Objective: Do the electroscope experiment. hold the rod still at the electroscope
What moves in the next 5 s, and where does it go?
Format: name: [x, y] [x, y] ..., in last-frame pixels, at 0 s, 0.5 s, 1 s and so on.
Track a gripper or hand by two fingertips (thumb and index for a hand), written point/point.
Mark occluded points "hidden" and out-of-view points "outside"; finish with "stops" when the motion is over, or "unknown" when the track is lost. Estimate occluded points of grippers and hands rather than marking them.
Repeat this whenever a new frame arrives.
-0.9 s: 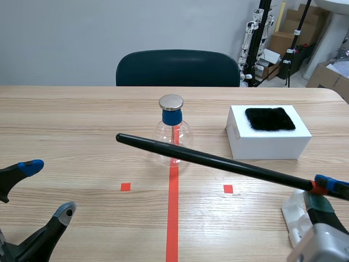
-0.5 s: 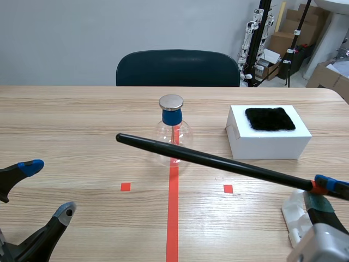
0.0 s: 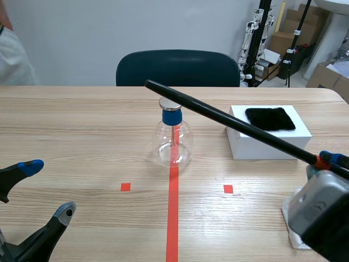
black rod with red band: [250, 130] [261, 114] hidden [260, 54] [257, 65] stops
human hand: outside [44, 26]/[51, 41] [65, 65]/[75, 72] [63, 73]/[69, 76] [98, 62]/[106, 67] [173, 6]/[193, 22] [135, 37]/[190, 48] [128, 85]/[172, 90] [158, 8]/[162, 5] outside outside
robot's right gripper: [318, 162]/[326, 155] [324, 147]/[332, 140] outside [322, 33]/[325, 25] [287, 57]/[288, 50] stops

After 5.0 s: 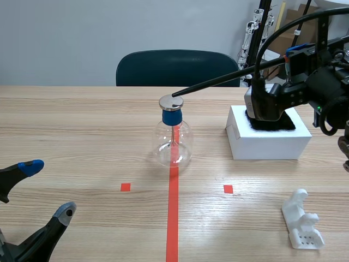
black rod with red band: [258, 67] [258, 67] [251, 67] [239, 67] [231, 77] [226, 129] [216, 155] [208, 145] [202, 132] stops
robot's right gripper: [288, 57]/[288, 50] [288, 57]/[288, 50] [289, 56]/[289, 50] [306, 19]/[310, 8] [301, 100]/[308, 91] [291, 140]/[297, 132] [289, 149]/[294, 140] [289, 122]/[294, 112] [290, 118]/[296, 108] stops

